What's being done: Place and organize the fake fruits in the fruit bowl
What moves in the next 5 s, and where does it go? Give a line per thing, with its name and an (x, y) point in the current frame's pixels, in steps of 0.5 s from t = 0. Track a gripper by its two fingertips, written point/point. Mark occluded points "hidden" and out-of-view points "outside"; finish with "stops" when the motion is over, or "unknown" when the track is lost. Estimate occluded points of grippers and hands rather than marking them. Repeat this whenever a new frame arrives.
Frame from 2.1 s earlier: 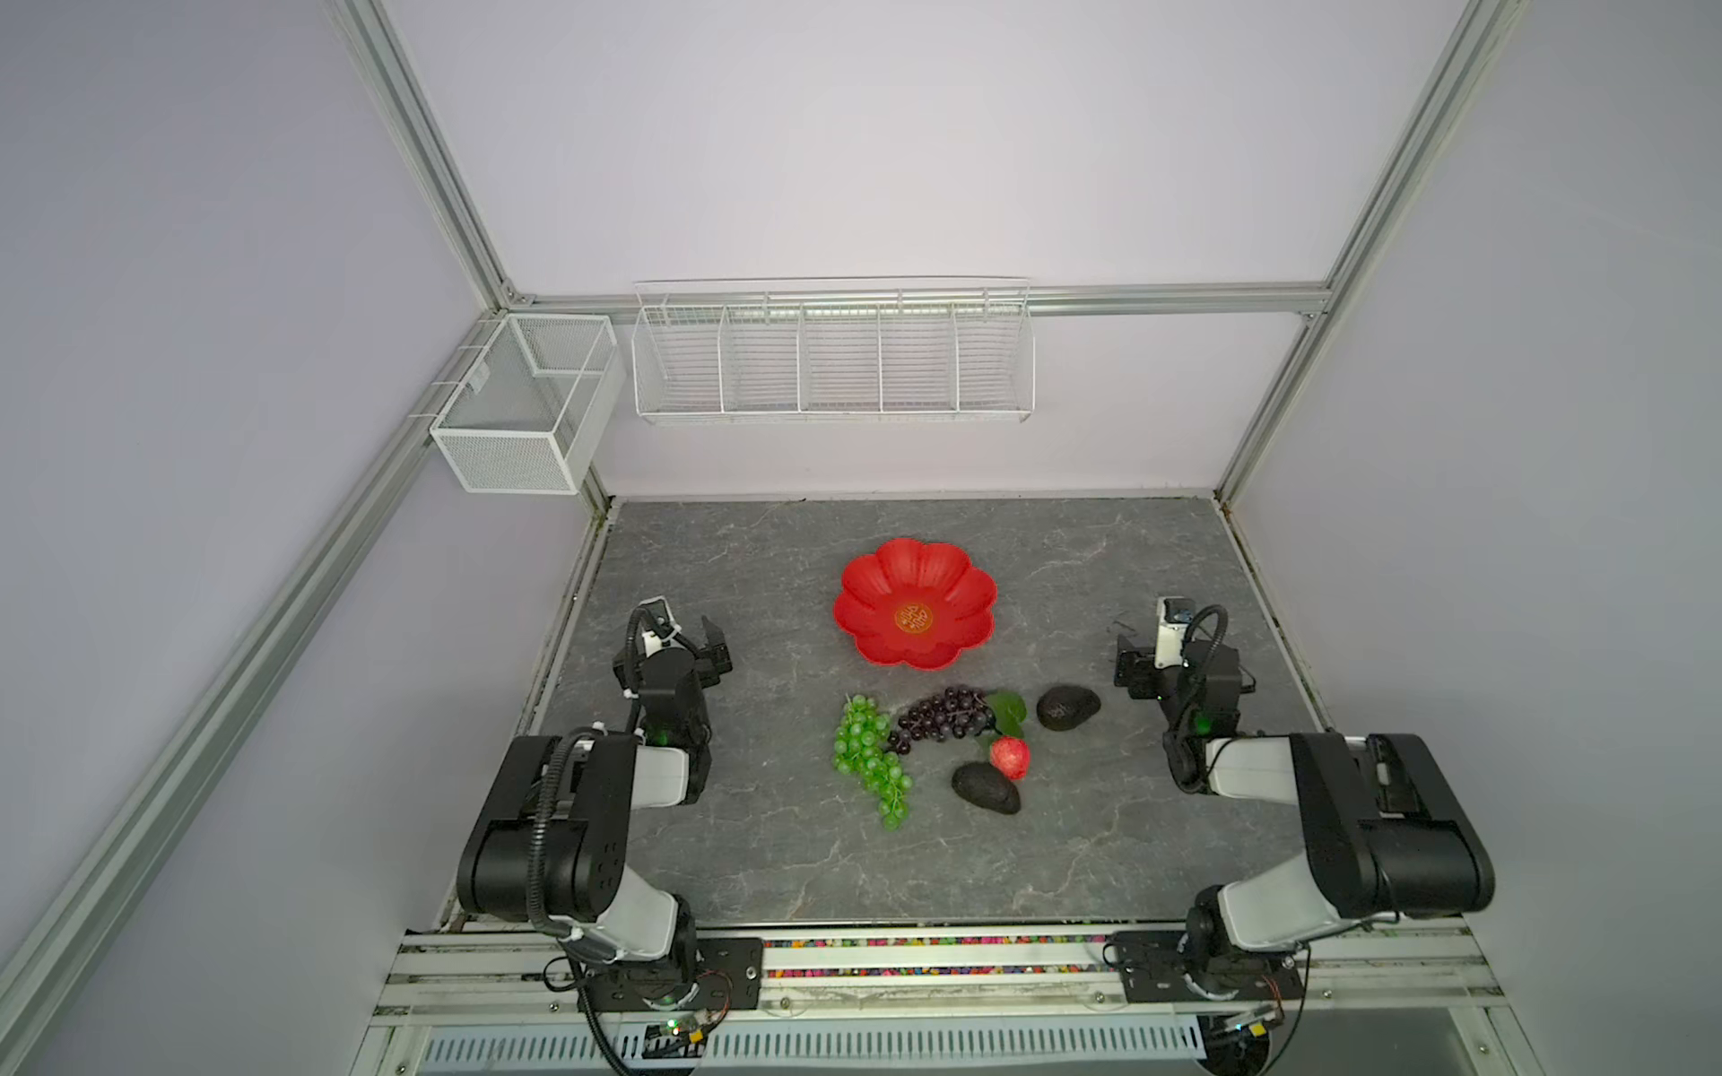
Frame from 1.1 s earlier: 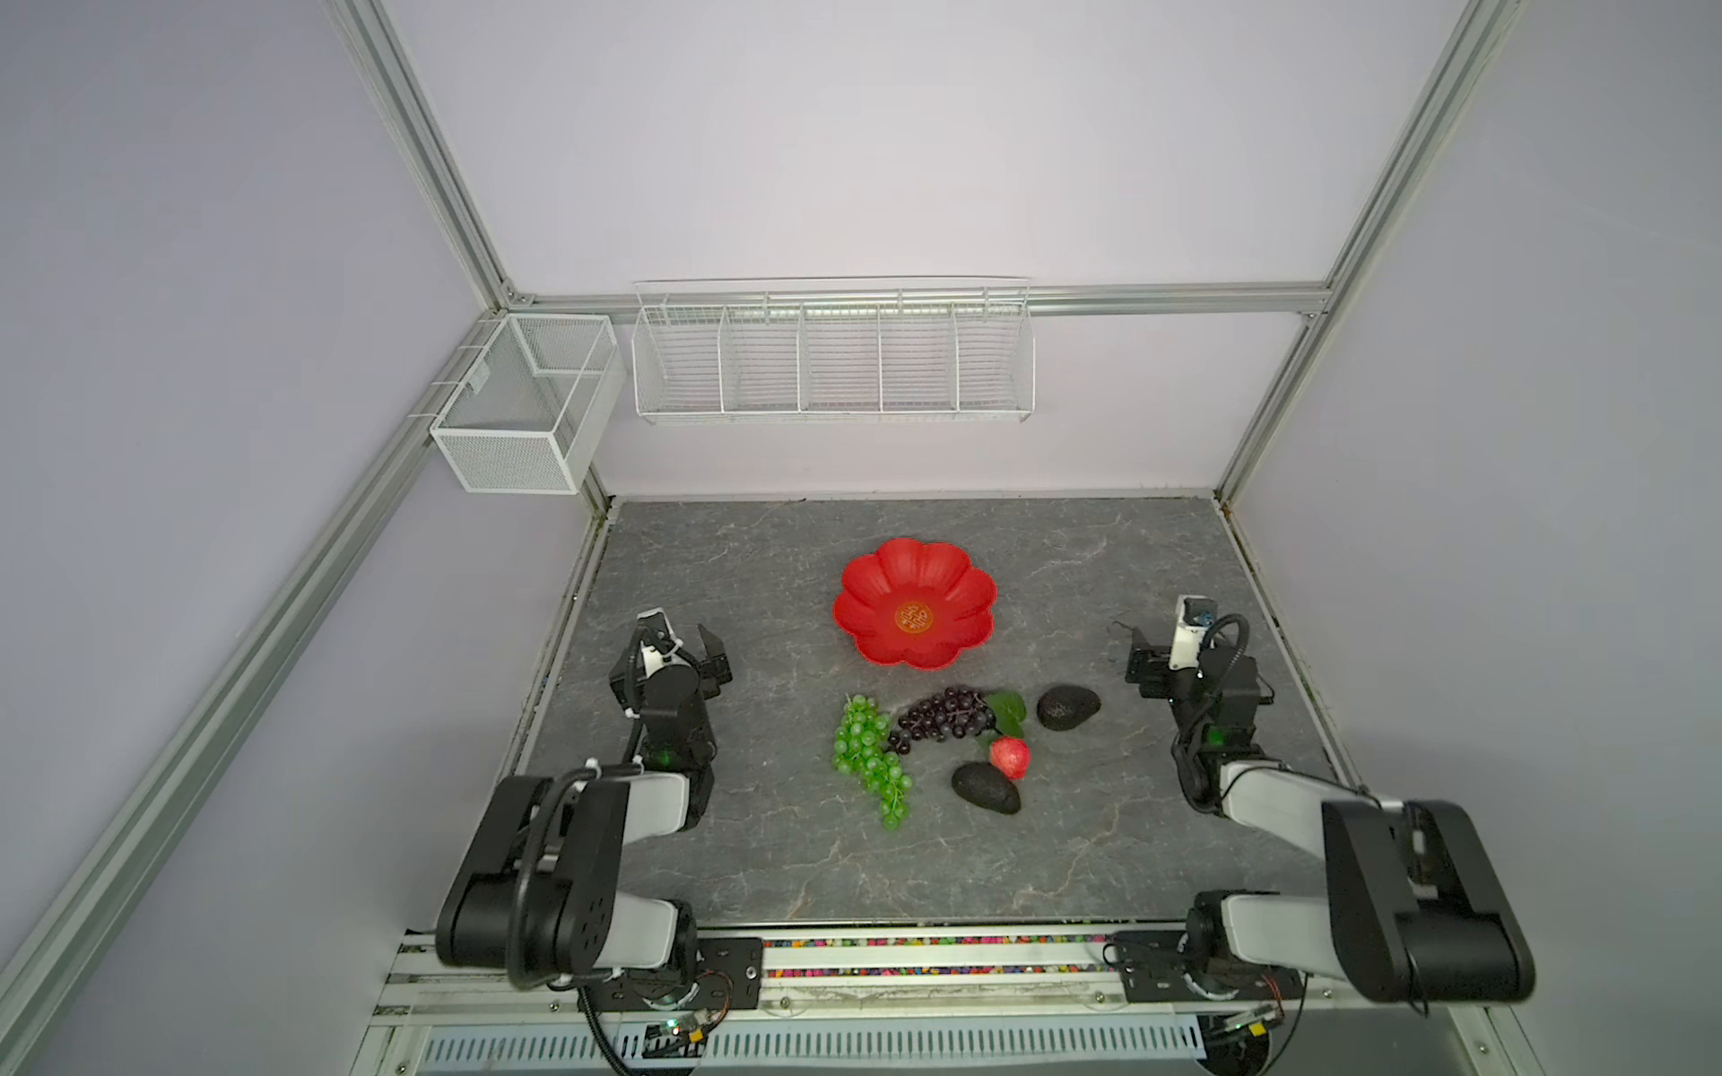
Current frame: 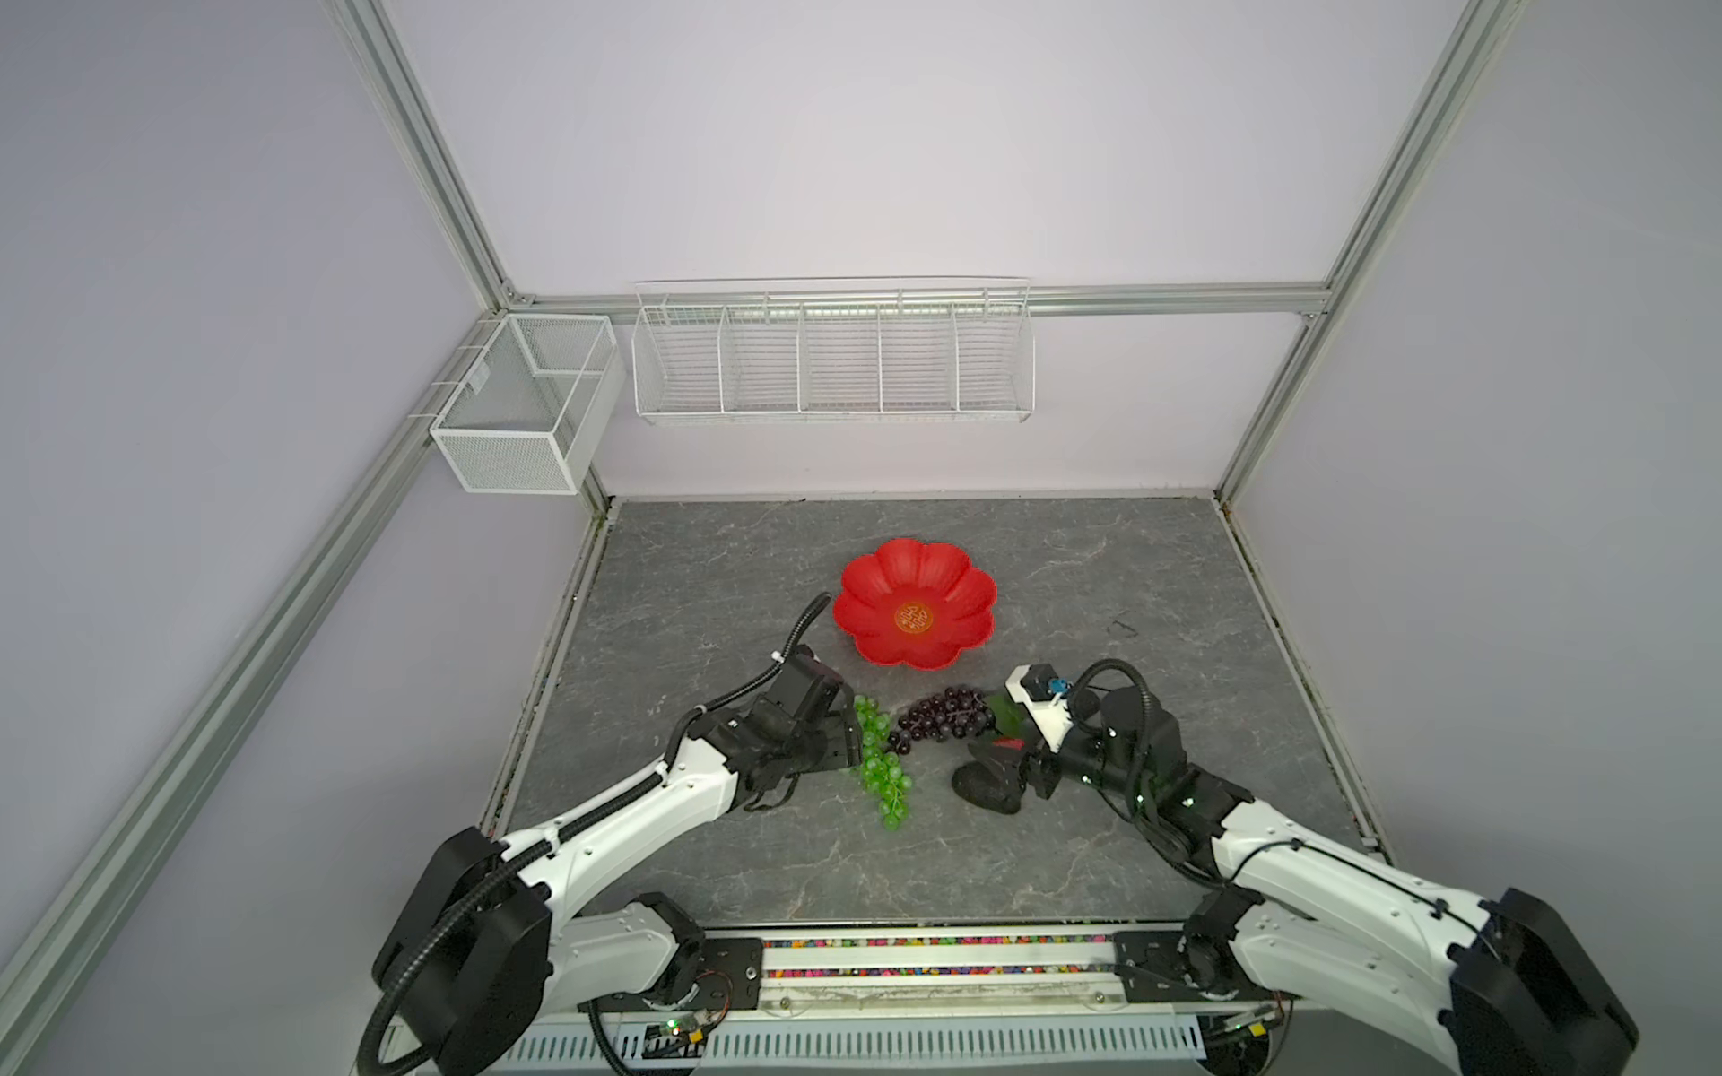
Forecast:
green grape bunch: (872, 756) (874, 756) (883, 752) (878, 712) (897, 598) stops
robot's left gripper: (808, 743)/(858, 735) (837, 748)/(879, 743) (859, 731)/(873, 730) (851, 710)/(861, 710) (874, 583)/(883, 583) (898, 573)/(904, 574) (903, 581)/(935, 586) (894, 606)/(931, 621) (904, 710)/(937, 738) (925, 707)/(954, 735) (926, 706)/(933, 713)
robot's right gripper: (970, 746)/(1004, 700) (966, 750)/(999, 702) (961, 752)/(993, 704) (961, 740)/(996, 695) (982, 700)/(1025, 667) (985, 697)/(1028, 664) (985, 697)/(1028, 664) (994, 694)/(1037, 661) (991, 713)/(1031, 679) stops

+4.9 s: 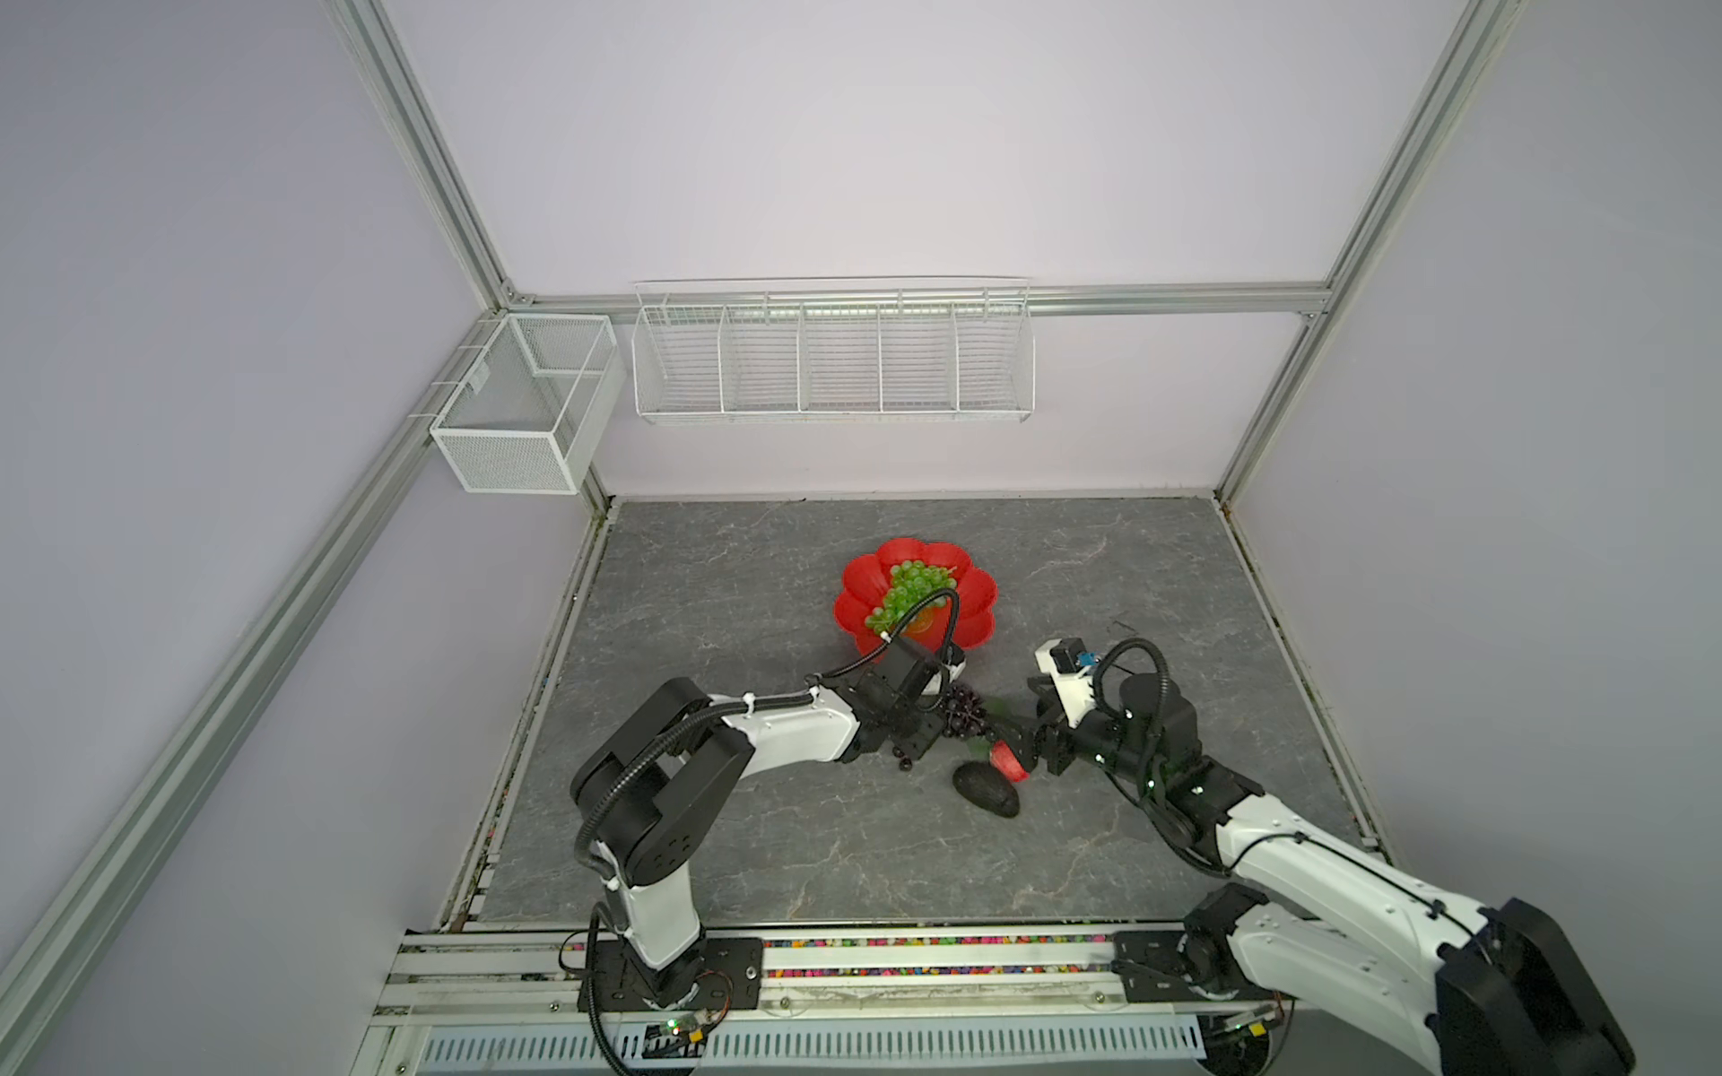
purple grape bunch with leaf: (955, 716) (955, 685) (968, 598) (944, 606) (937, 614) (917, 616) (921, 626) stops
robot's left gripper: (926, 713)/(933, 720) (926, 671)/(932, 675) (934, 579)/(940, 583) (923, 583)/(929, 585) (899, 605)/(932, 621) (892, 601)/(922, 608) (920, 603)/(947, 610) (915, 603)/(954, 618) (951, 768)/(995, 784) (963, 779)/(1010, 788) (951, 791)/(983, 797)
robot's right gripper: (988, 717)/(1028, 684) (999, 702)/(1042, 674) (1015, 691)/(1061, 670) (1016, 691)/(1062, 670) (1016, 690)/(1062, 669) (1016, 690)/(1062, 670) (1013, 693)/(1059, 672) (1021, 696)/(1069, 677) (1038, 729)/(1085, 706) stops

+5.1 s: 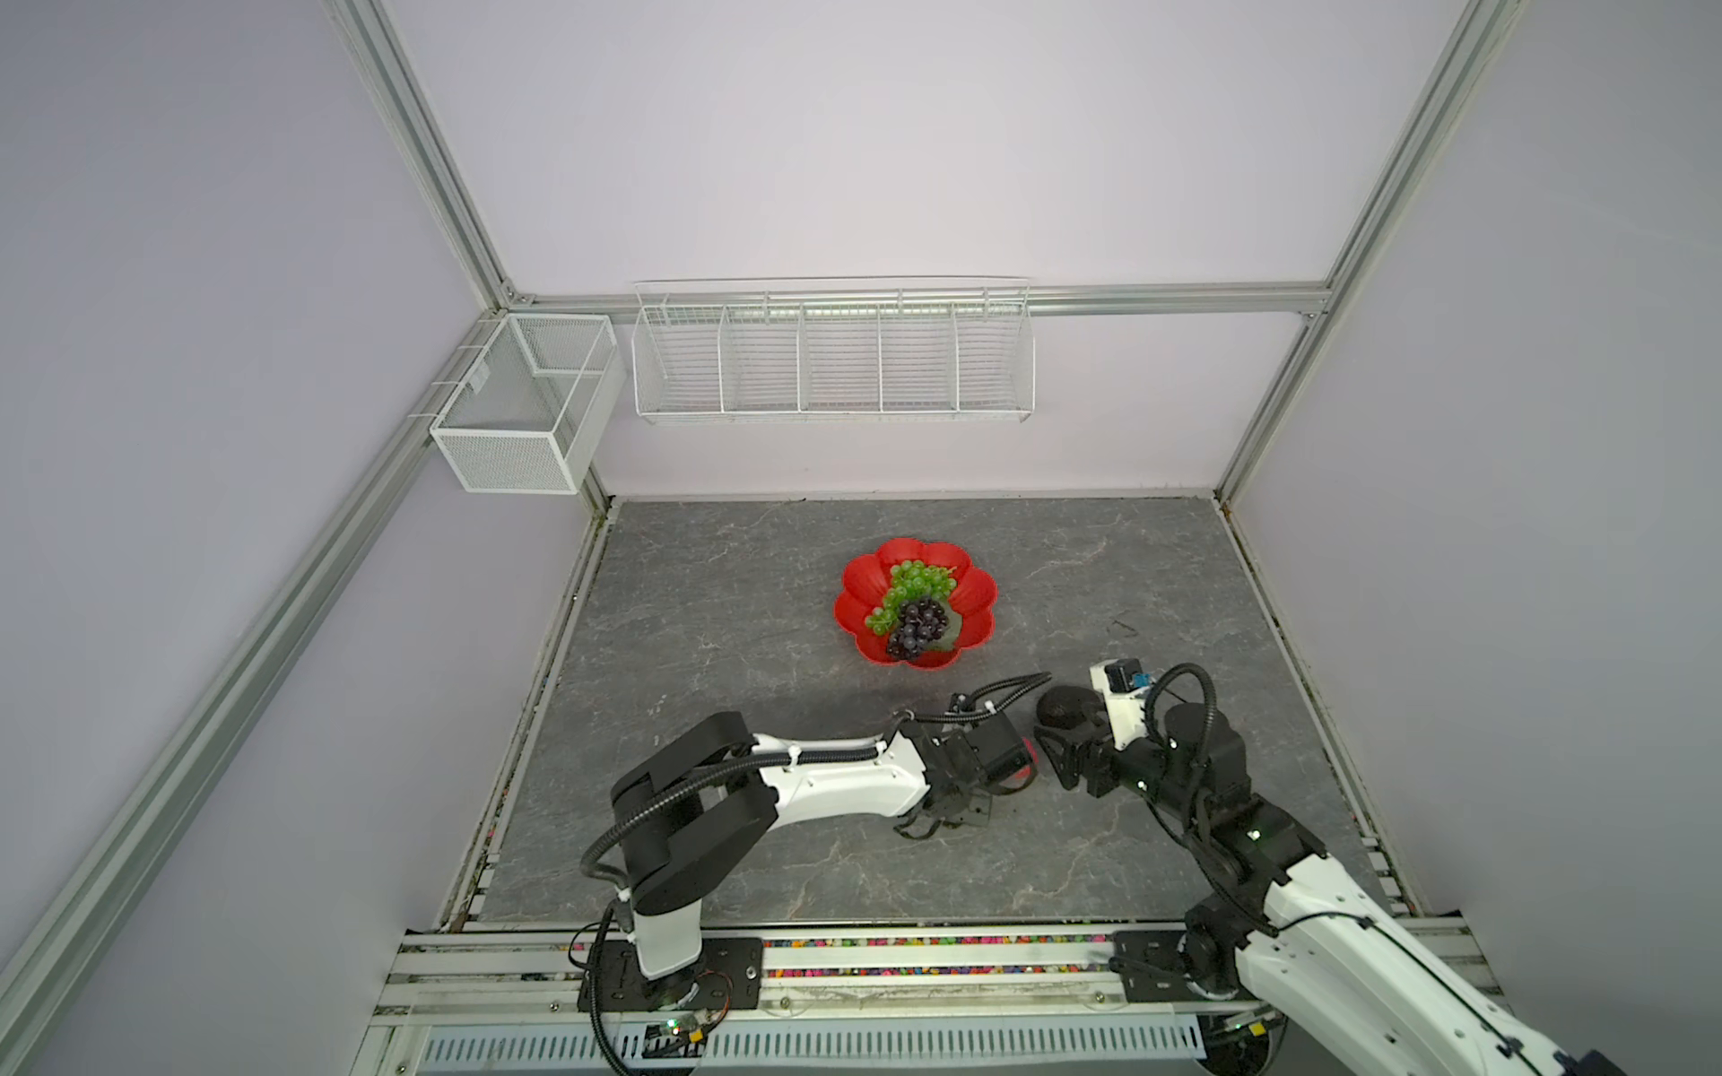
dark avocado: (1068, 705) (1068, 705) (1068, 705) (1068, 705) (1068, 705) (1068, 705) (1068, 705) (1068, 705) (1017, 634) (961, 560) hidden
robot's left gripper: (940, 791)/(972, 797) (862, 641)/(892, 641) (926, 571)/(954, 573) (957, 584)/(984, 589) (952, 580)/(988, 590) (1033, 641)/(1062, 670) (1059, 683)/(1082, 717) (1057, 698)/(1077, 727) (1036, 639)/(1060, 664) (870, 571)/(903, 578) (854, 598)/(884, 602)
robot's right gripper: (1035, 731)/(1082, 708) (1001, 720)/(1043, 695) (992, 697)/(1036, 672) (1000, 691)/(1045, 668) (1013, 681)/(1060, 662) (1066, 690)/(1115, 681) (1073, 741)/(1118, 727) (1073, 746)/(1118, 732) (1062, 726)/(1107, 716) (992, 696)/(1032, 674) (991, 700)/(1032, 675)

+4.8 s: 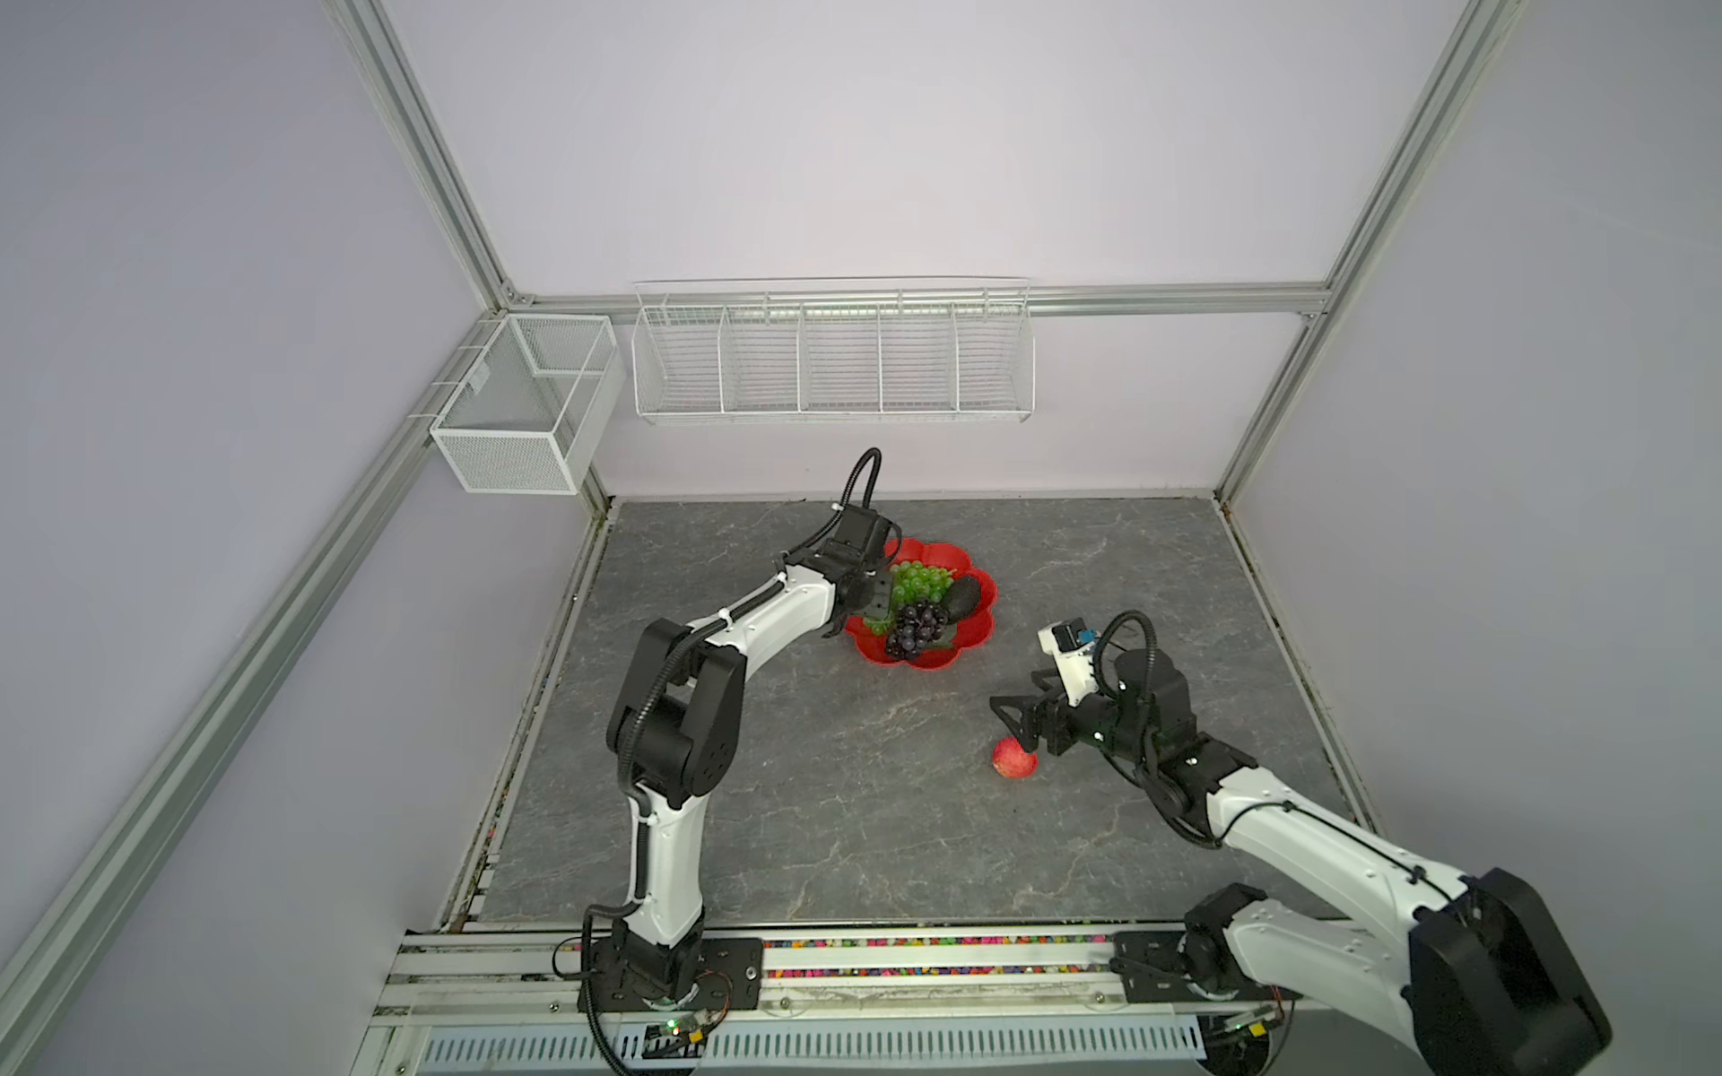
red apple: (1014, 759) (1014, 759) (1014, 759) (1014, 759) hidden hidden (1023, 737) (1021, 716) (982, 654) hidden hidden
robot's left gripper: (852, 592)/(883, 596) (853, 585)/(888, 590) (853, 576)/(892, 582) (922, 630)/(964, 648) (993, 741)/(1031, 770) (1005, 750)/(1041, 776) (1004, 744)/(1034, 763) (1008, 724)/(1037, 741) (962, 652)/(993, 663) (847, 598)/(879, 601) (856, 598)/(886, 601)
robot's right gripper: (991, 702)/(1031, 677) (991, 699)/(1032, 675) (993, 699)/(1034, 674) (1014, 711)/(1059, 690) (1052, 754)/(1099, 734) (1055, 756)/(1103, 737) (1055, 756)/(1103, 736) (1054, 754)/(1102, 735) (1016, 684)/(1059, 657) (968, 681)/(1006, 647) (966, 686)/(1003, 650)

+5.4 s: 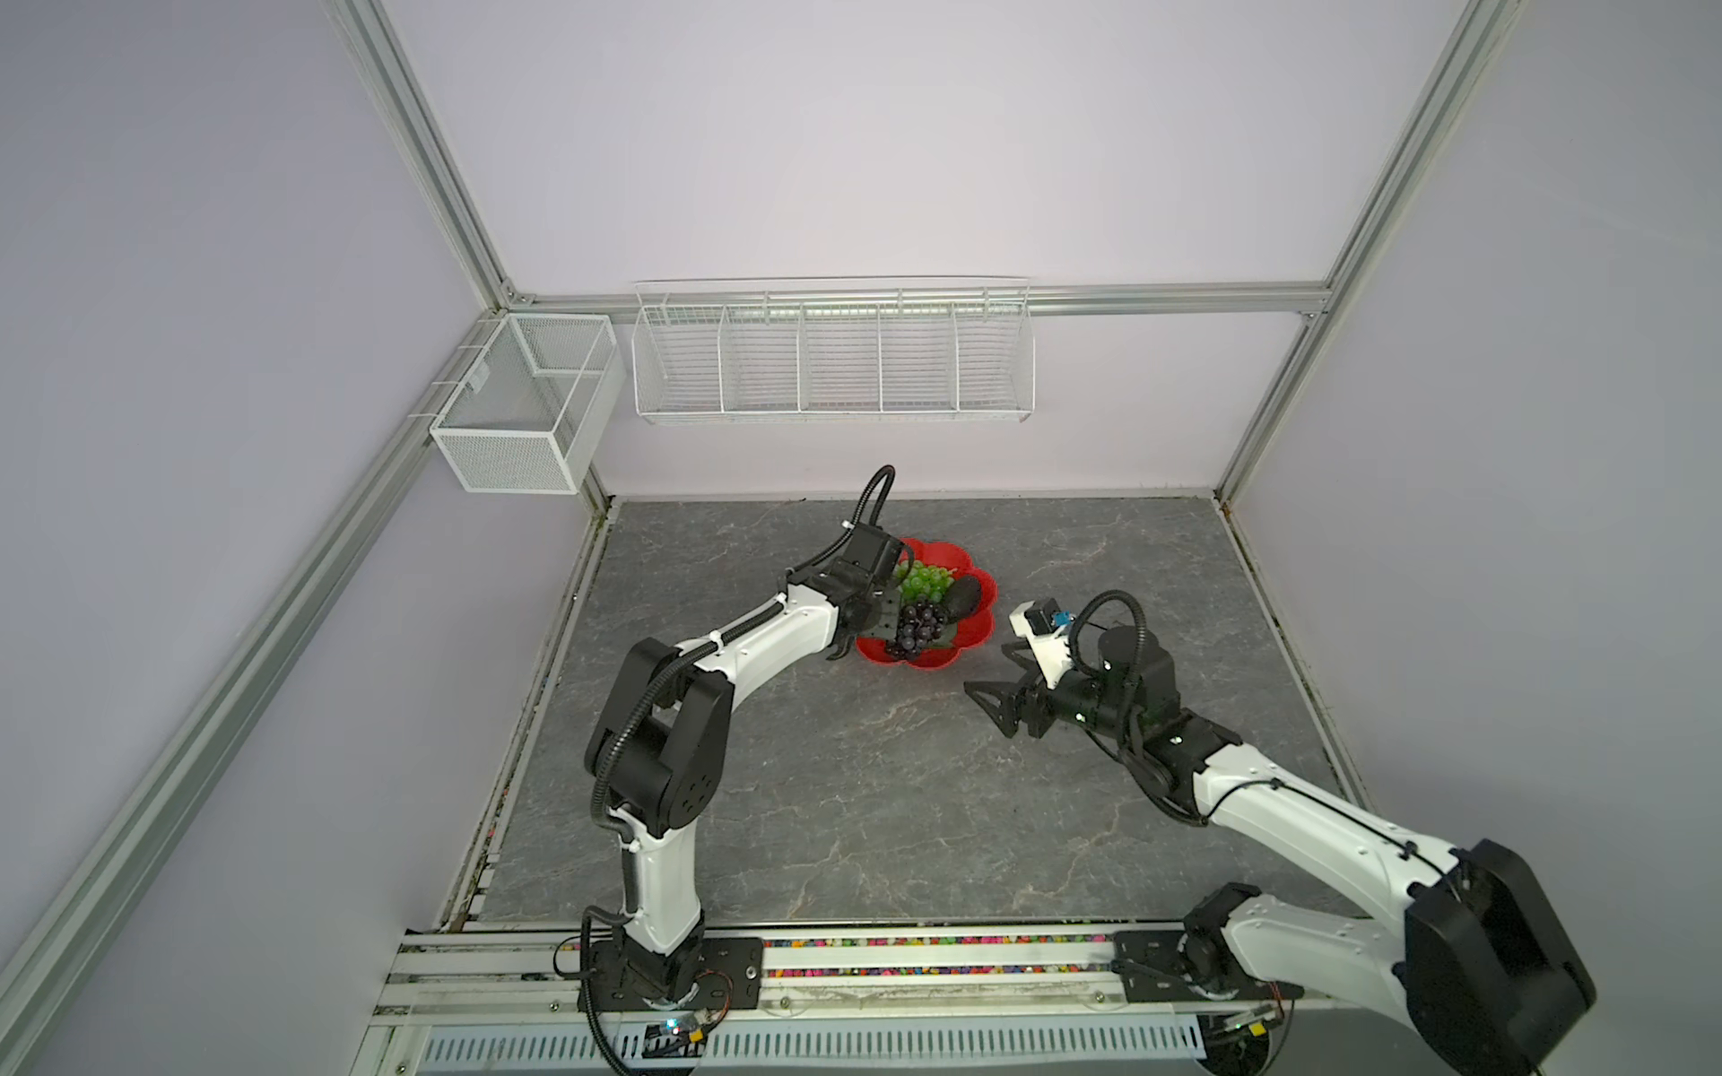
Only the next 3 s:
robot's left gripper: (858, 611)/(888, 615) (860, 615)/(889, 619) (858, 614)/(891, 618) (855, 607)/(895, 613) (686, 600)/(758, 587) (609, 682)/(676, 656) (640, 651)/(706, 634)
robot's right gripper: (965, 686)/(1001, 650) (964, 692)/(1000, 655) (965, 691)/(1001, 654) (965, 691)/(1001, 654) (1086, 628)/(1144, 624) (1145, 661)/(1208, 671) (1120, 639)/(1178, 640)

